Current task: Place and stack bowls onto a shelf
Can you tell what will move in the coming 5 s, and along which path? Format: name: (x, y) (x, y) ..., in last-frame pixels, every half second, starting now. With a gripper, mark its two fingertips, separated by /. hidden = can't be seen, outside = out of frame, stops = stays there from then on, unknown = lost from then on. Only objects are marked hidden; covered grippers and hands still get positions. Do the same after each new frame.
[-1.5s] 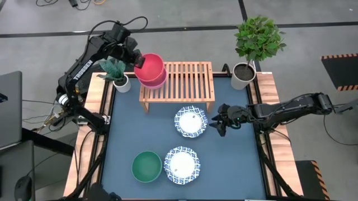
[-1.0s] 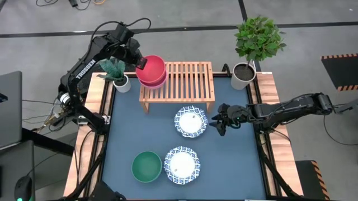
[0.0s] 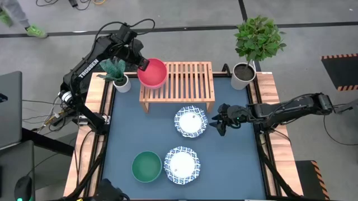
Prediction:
robot's left gripper: (143, 62)/(146, 64) (142, 61)/(147, 64) (141, 53)/(146, 56) (149, 47)/(154, 50) (152, 46)/(156, 49) (150, 52)/(155, 55) (149, 54)/(154, 57) (147, 56)/(152, 59) (143, 52)/(148, 55) (139, 85)/(138, 91) (136, 126)/(133, 133)

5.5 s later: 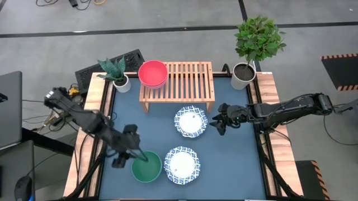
green bowl: (147, 166) (147, 166) (147, 166) (147, 166) (147, 166) (147, 165) (148, 165) (148, 164) (148, 162) (149, 160) (149, 155)
robot's left gripper: (139, 151)/(136, 158) (141, 165)/(139, 173) (141, 173)/(139, 181) (142, 174)/(140, 182) (142, 176)/(140, 184) (143, 175)/(141, 183) (143, 178)/(142, 180) (143, 179)/(143, 179) (144, 176)/(144, 176) (144, 173)/(144, 173) (144, 169)/(144, 169)

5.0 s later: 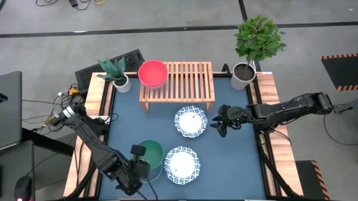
green bowl: (149, 155) (152, 140) (150, 106) (138, 70) (132, 57) (136, 45) (143, 49) (150, 53) (148, 56) (150, 59) (151, 62)
robot's left gripper: (144, 169)/(144, 169) (147, 156)/(147, 156) (150, 124)/(150, 124) (141, 87)/(141, 87) (135, 72)/(135, 72) (138, 61)/(138, 61) (143, 57)/(143, 57) (152, 65)/(152, 65) (145, 66)/(145, 66) (147, 71)/(147, 71) (148, 76)/(148, 76)
robot's right gripper: (210, 126)/(213, 120) (210, 126)/(213, 120) (210, 126)/(213, 120) (210, 120)/(213, 115) (209, 116)/(212, 110) (209, 114)/(213, 109) stops

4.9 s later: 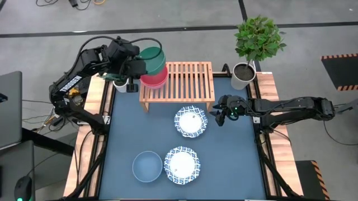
green bowl: (151, 61) (152, 66) (154, 70) stops
robot's left gripper: (148, 73)/(148, 73) (149, 79)/(149, 79) (150, 80)/(150, 80) (150, 80)/(150, 80) (148, 74)/(148, 80) (147, 67)/(149, 73) (147, 63)/(150, 68) (148, 70)/(152, 74) (148, 72)/(151, 76) (148, 113)/(148, 118) (147, 137)/(146, 142)

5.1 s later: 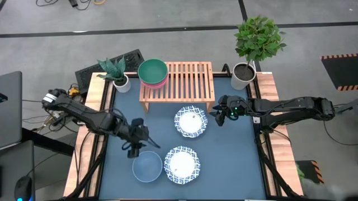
blue bowl: (147, 166) (147, 166) (146, 166) (146, 165) (146, 158) (146, 149) (145, 139) (144, 130) (140, 119) (135, 108) (126, 93)
robot's left gripper: (147, 141)/(147, 146) (149, 150)/(149, 155) (147, 152)/(147, 154) (147, 152)/(147, 152) (147, 144)/(147, 144) (147, 136)/(147, 136) (145, 131)/(145, 131) (141, 121)/(141, 121) (136, 112)/(136, 112) (133, 102)/(133, 102) (122, 84)/(122, 84)

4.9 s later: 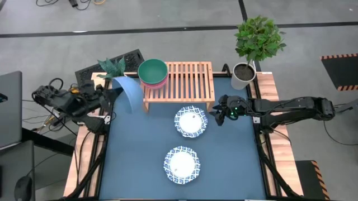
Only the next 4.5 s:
blue bowl: (128, 95) (121, 85) (118, 82) (129, 88) (141, 89) (143, 71) (149, 62) (150, 61) (151, 66) (152, 69)
robot's left gripper: (124, 87)/(124, 87) (116, 77)/(116, 77) (113, 74)/(113, 74) (123, 79)/(123, 79) (138, 83)/(138, 83) (135, 63)/(135, 63) (140, 54)/(140, 54) (143, 56)/(143, 56) (143, 62)/(143, 62) (142, 62)/(144, 63)

